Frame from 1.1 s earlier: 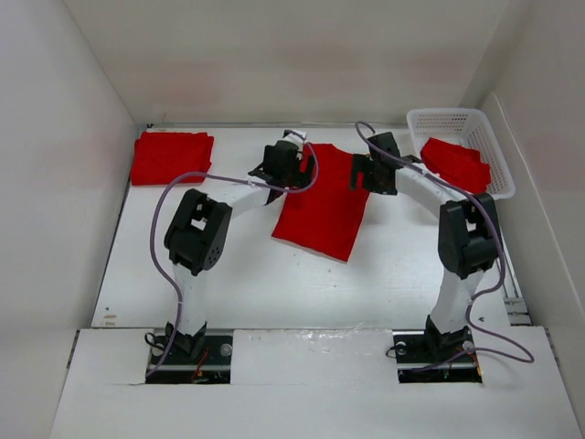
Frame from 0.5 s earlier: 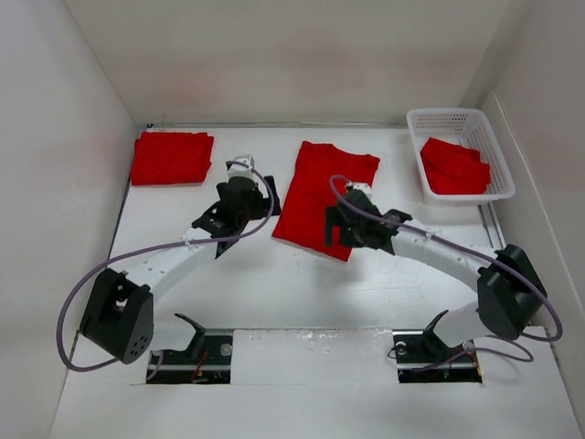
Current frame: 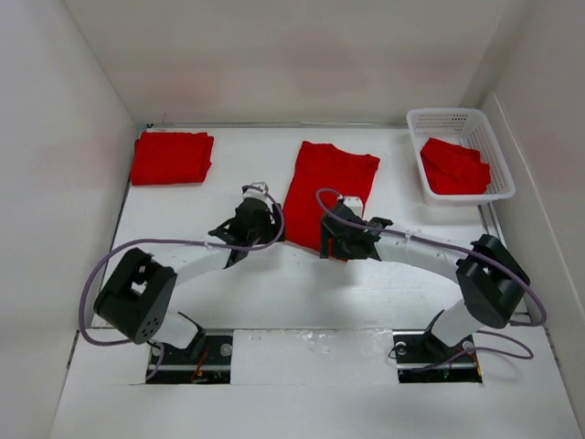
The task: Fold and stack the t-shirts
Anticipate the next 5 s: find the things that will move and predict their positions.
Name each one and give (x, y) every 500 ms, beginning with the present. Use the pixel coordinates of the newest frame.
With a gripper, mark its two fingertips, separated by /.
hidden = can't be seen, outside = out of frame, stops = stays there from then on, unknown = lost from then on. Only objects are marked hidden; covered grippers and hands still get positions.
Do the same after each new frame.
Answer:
red t-shirt: (326, 198) (326, 198) (325, 214) (321, 229) (320, 229) (322, 221) (322, 217) (322, 213) stops
robot's left gripper: (262, 229)/(283, 228) (273, 230)/(283, 230) (284, 237)/(285, 237) (273, 254)/(274, 254) (275, 227)/(277, 227) (282, 194)/(284, 194) (289, 179)/(290, 179) (290, 176)/(291, 176) (271, 174)/(300, 167) (260, 178)/(291, 169) (267, 195)/(297, 193)
robot's right gripper: (324, 252)/(349, 253) (335, 249)/(352, 251) (339, 261)/(339, 261) (345, 286)/(345, 286) (358, 247)/(358, 247) (365, 217)/(365, 217) (367, 206)/(367, 206) (364, 201)/(364, 201) (354, 195)/(379, 201) (344, 184)/(372, 186) (335, 202)/(364, 204)

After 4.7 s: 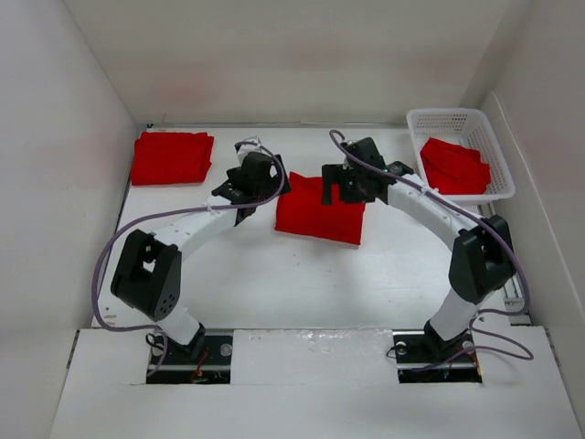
red t-shirt: (321, 210) (321, 210) (320, 209) (316, 205) (282, 184) (232, 164) (211, 148) (203, 139) (190, 146) (177, 153) (172, 157)
robot's left gripper: (255, 190)/(286, 182) (272, 201)/(301, 202) (286, 205)/(296, 206) (289, 202)/(291, 203) (261, 165)/(263, 165) (218, 137)/(220, 138) (196, 117)/(198, 117) (187, 107)/(189, 108) (168, 109)/(170, 110) (152, 128)/(154, 128) (124, 123)/(157, 126)
robot's right gripper: (323, 201)/(352, 200) (355, 199)/(385, 205) (381, 193)/(411, 202) (401, 190)/(432, 200) (406, 190)/(438, 200) (410, 189)/(442, 200) (412, 188)/(444, 198) (411, 186)/(442, 197) (406, 182)/(437, 194) (402, 176)/(434, 187) (403, 175)/(436, 186)

